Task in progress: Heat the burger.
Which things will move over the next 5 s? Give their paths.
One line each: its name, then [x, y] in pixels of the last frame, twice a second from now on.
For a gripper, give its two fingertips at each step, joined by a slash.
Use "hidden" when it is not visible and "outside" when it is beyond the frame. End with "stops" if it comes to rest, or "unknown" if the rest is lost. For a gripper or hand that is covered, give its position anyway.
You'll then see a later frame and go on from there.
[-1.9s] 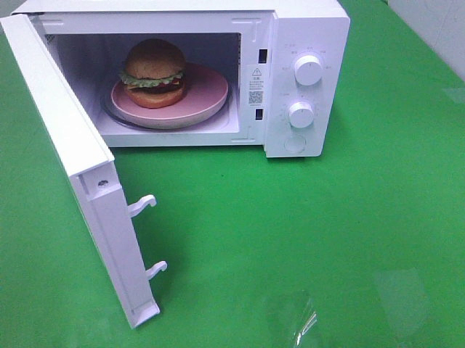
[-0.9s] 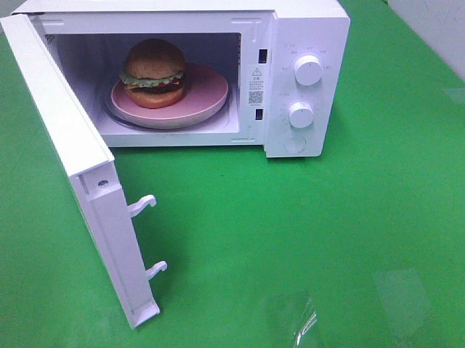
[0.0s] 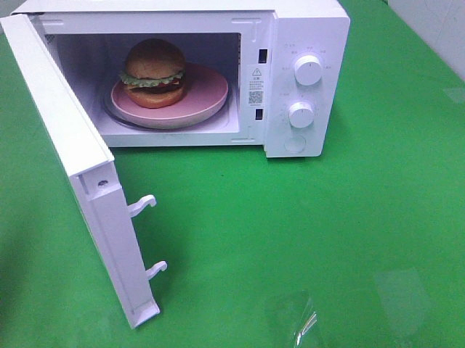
white microwave door: [74, 161] [74, 161] [76, 160] [97, 150] [127, 130] [146, 109] [150, 99] [151, 92] stops
left gripper: outside outside [44, 133]/[42, 125] [70, 136]/[68, 127] [123, 119]/[120, 112] [169, 100]/[165, 93] [200, 88]/[195, 81] [227, 82]/[222, 76] [240, 107]/[230, 102] [253, 133]/[238, 127] [227, 219]/[218, 168]

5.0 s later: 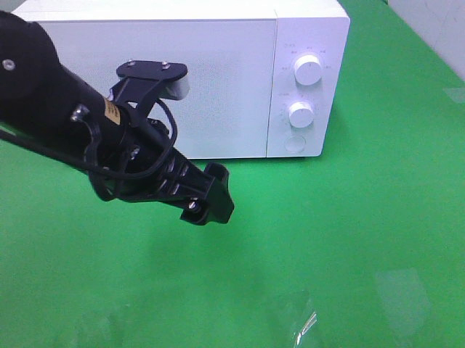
left gripper: [227, 219]/[218, 168] [116, 220]/[36, 212] outside outside outside outside outside outside outside outside outside

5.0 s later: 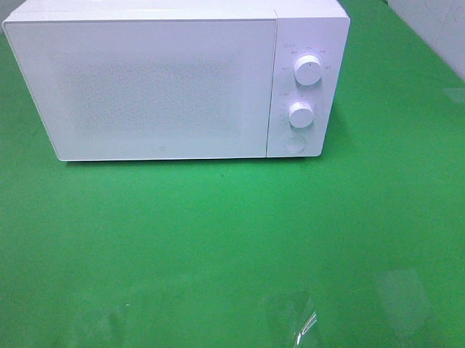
right gripper: outside outside [442, 67]/[464, 67] [391, 83]/[438, 83] [339, 109]/[398, 110] [315, 118]/[373, 119] [305, 113]/[360, 114] [295, 109]/[347, 109] [280, 104]/[330, 105] [274, 106]/[322, 107] [278, 109]/[318, 110]

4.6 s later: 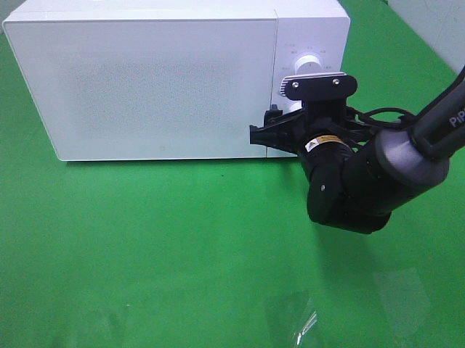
right gripper: [273, 107]/[321, 108] [279, 109]/[318, 110] [285, 112]/[314, 113] [290, 110]/[310, 117] [294, 107]/[305, 122] [299, 103]/[300, 127] [299, 102]/[299, 128] [297, 102]/[300, 129] [303, 91]/[303, 138] [289, 111]/[308, 146] [288, 138]/[309, 111]

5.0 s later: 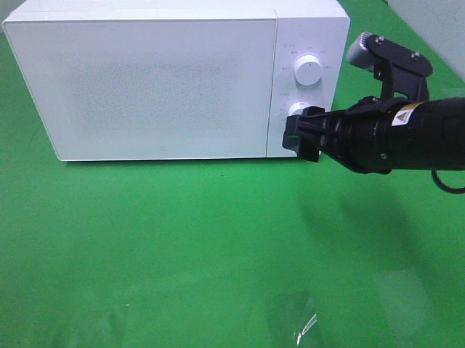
right gripper: [288, 138]/[309, 111] [341, 163]/[360, 129] [445, 190]/[464, 170] outside outside outside outside outside outside outside [436, 56]/[441, 46]

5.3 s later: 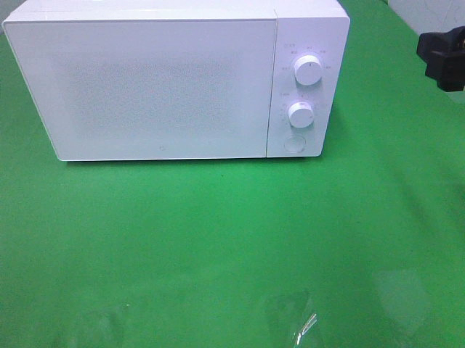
right gripper: [418, 48]/[424, 37] [424, 79]/[430, 70] [405, 104]/[412, 98] [356, 125]/[363, 121] [312, 131]/[319, 130] [299, 130]/[307, 125] [307, 142]/[313, 135] [314, 163]/[317, 157] [313, 176]/[315, 170] [314, 180]/[316, 173] [322, 157]/[323, 151]

